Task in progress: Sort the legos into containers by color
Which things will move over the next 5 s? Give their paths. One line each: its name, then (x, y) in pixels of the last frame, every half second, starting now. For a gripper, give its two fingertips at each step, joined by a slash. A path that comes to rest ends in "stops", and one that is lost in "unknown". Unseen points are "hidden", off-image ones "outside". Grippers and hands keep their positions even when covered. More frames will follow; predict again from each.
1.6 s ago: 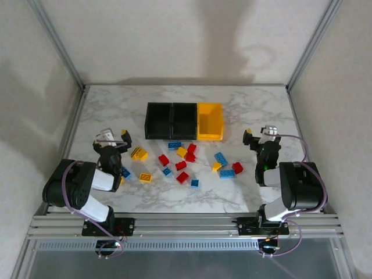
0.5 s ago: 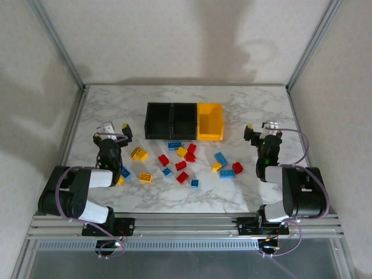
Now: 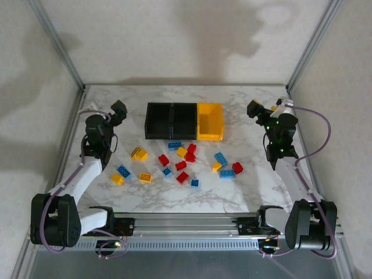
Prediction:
red lego brick: (237, 168) (237, 168) (237, 168) (237, 168) (235, 164) (224, 145) (214, 125) stops
robot's left gripper: (101, 112)/(118, 102) (140, 138)/(156, 133) (160, 157)/(177, 155) (163, 160)/(181, 159) (163, 160)/(180, 158) (159, 158)/(176, 153) (151, 152)/(168, 145) (149, 153)/(165, 145) (148, 155)/(164, 146) (146, 159)/(162, 151) (150, 161)/(162, 155)
robot's right gripper: (254, 101)/(271, 107) (244, 127)/(256, 133) (241, 155)/(253, 162) (233, 162)/(245, 169) (235, 163)/(243, 168) (232, 141)/(240, 146) (211, 121)/(219, 124) (206, 118)/(215, 121) (204, 117)/(215, 121) (204, 119)/(218, 120) (206, 143)/(218, 143)

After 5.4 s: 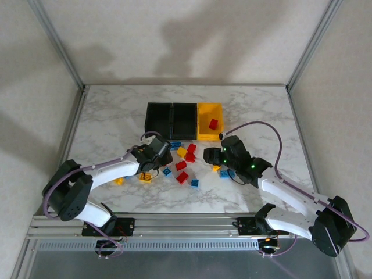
robot's left gripper: (155, 160)/(167, 156) (158, 159)/(168, 156) (160, 160)/(169, 157) (164, 153)/(170, 151) (192, 132)/(198, 131) (209, 126)/(215, 125) (210, 128)/(217, 127) (209, 126)/(218, 125) (187, 136)/(197, 135) (168, 155)/(180, 154) (168, 156)/(183, 154)
robot's right gripper: (206, 152)/(217, 152) (208, 155)/(219, 156) (208, 155)/(219, 156) (211, 154)/(222, 155) (219, 156)/(231, 159) (222, 157)/(233, 160) (224, 157)/(235, 160) (224, 157)/(235, 161) (217, 156)/(229, 159) (212, 156)/(223, 158) (212, 156)/(223, 158)

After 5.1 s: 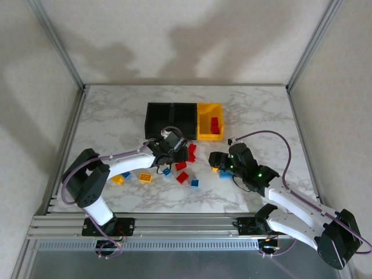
robot's left gripper: (170, 155)/(184, 154) (175, 153)/(188, 152) (178, 151)/(187, 151) (176, 147)/(184, 147) (180, 126)/(189, 126) (180, 124)/(189, 124) (179, 125)/(190, 124) (179, 123)/(191, 122) (171, 127)/(183, 126) (150, 153)/(163, 149) (137, 170)/(153, 165)
robot's right gripper: (212, 156)/(223, 158) (213, 156)/(224, 158) (214, 156)/(225, 158) (214, 156)/(226, 158) (214, 156)/(226, 158) (214, 156)/(226, 158) (215, 156)/(226, 159) (215, 156)/(227, 158) (215, 149)/(232, 154) (206, 154)/(217, 155) (197, 158)/(208, 158)

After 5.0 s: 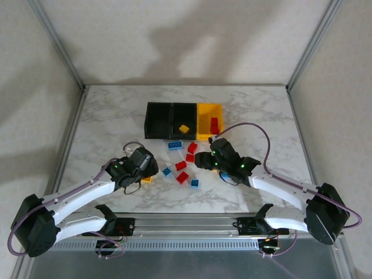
yellow lego brick: (145, 177) hidden hidden hidden hidden hidden hidden hidden hidden (184, 119) (184, 119)
robot's left gripper: (137, 170)/(153, 165) (137, 176)/(154, 173) (142, 177)/(152, 175) (147, 167)/(156, 165) (168, 136)/(177, 134) (182, 122)/(191, 121) (181, 118)/(192, 117) (181, 118)/(192, 117) (170, 123)/(183, 121) (157, 148)/(170, 145) (154, 161)/(167, 158)
robot's right gripper: (197, 158)/(208, 158) (197, 158)/(208, 157) (198, 158)/(209, 158) (195, 159)/(206, 158) (198, 159)/(209, 159) (204, 159)/(215, 159) (207, 159)/(218, 160) (207, 159)/(219, 160) (206, 159)/(217, 159) (204, 160)/(216, 160) (208, 164)/(221, 164)

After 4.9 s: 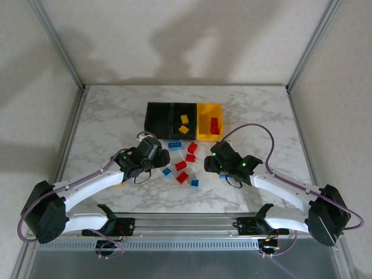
small blue lego brick: (167, 172) hidden hidden hidden hidden hidden hidden (160, 127) stops
robot's left gripper: (153, 158)/(166, 156) (157, 170)/(171, 167) (158, 175)/(171, 172) (161, 173)/(167, 171) (161, 160)/(167, 158) (155, 131)/(161, 129) (157, 125)/(162, 123) (156, 123)/(165, 120) (153, 118)/(164, 115) (148, 142)/(160, 138) (138, 166)/(149, 160)
robot's right gripper: (208, 163)/(221, 164) (207, 163)/(220, 164) (207, 163)/(219, 164) (207, 163)/(220, 164) (195, 164)/(206, 163) (192, 163)/(203, 162) (193, 162)/(204, 161) (194, 163)/(205, 161) (199, 151)/(213, 151) (199, 152)/(211, 153) (181, 164)/(195, 161)

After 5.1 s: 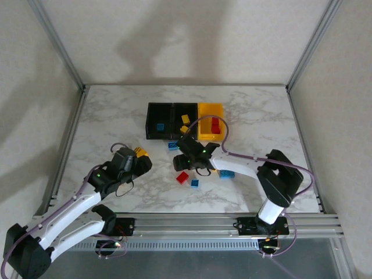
red lego brick: hidden (181, 166) (180, 166) hidden hidden (207, 125) (206, 127) stops
robot's left gripper: (136, 168)/(148, 162) (136, 172)/(147, 165) (136, 172)/(147, 165) (145, 163)/(155, 156) (161, 158)/(172, 153) (161, 158)/(172, 153) (161, 158)/(172, 153) (158, 157)/(170, 152) (158, 162)/(169, 159) stops
robot's right gripper: (178, 164)/(192, 162) (172, 165)/(184, 162) (174, 165)/(182, 162) (188, 136)/(197, 136) (207, 118)/(216, 119) (206, 122)/(214, 123) (203, 121)/(214, 123) (204, 121)/(215, 122) (190, 145)/(203, 147) (186, 148)/(199, 150) (185, 147)/(195, 149)

